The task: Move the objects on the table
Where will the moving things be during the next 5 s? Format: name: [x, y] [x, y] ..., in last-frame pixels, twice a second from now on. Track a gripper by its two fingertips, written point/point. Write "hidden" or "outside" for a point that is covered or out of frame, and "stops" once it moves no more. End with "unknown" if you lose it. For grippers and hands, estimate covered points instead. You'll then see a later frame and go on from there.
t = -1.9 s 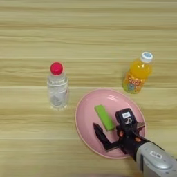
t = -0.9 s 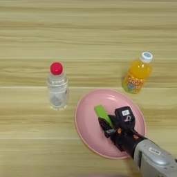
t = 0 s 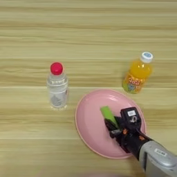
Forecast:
green rectangular block: [110, 119] [121, 114] [135, 111] [147, 110] [155, 114] [162, 119] stops
black robot gripper: [105, 119]/[114, 116] [115, 114]/[125, 111] [130, 110]/[140, 109] [141, 110]/[152, 109] [148, 114]/[159, 113] [156, 118]/[167, 118] [155, 118]/[169, 118] [154, 119]/[171, 119] [152, 118]/[176, 117] [158, 114]/[176, 115] outside

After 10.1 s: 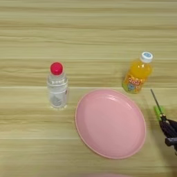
yellow-handled screwdriver: [164, 116] [136, 112] [113, 115] [112, 117] [110, 117] [109, 119] [109, 120] stops
black robot gripper: [160, 121]/[167, 119] [131, 116]/[138, 113] [110, 119]/[116, 116] [109, 121]/[115, 119] [107, 122]/[113, 119] [106, 122]/[114, 119] [105, 122]/[116, 117] [104, 119]/[123, 113] [107, 111]/[133, 105] [117, 105]/[144, 100] [124, 99]/[152, 95]

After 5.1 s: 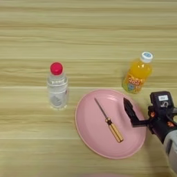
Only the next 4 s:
black robot gripper: [124, 98]/[152, 94] [135, 80]/[168, 80] [136, 82]/[168, 85] [130, 80]/[162, 82] [129, 81]/[160, 83] [129, 82]/[161, 83] [130, 82]/[162, 83] stops

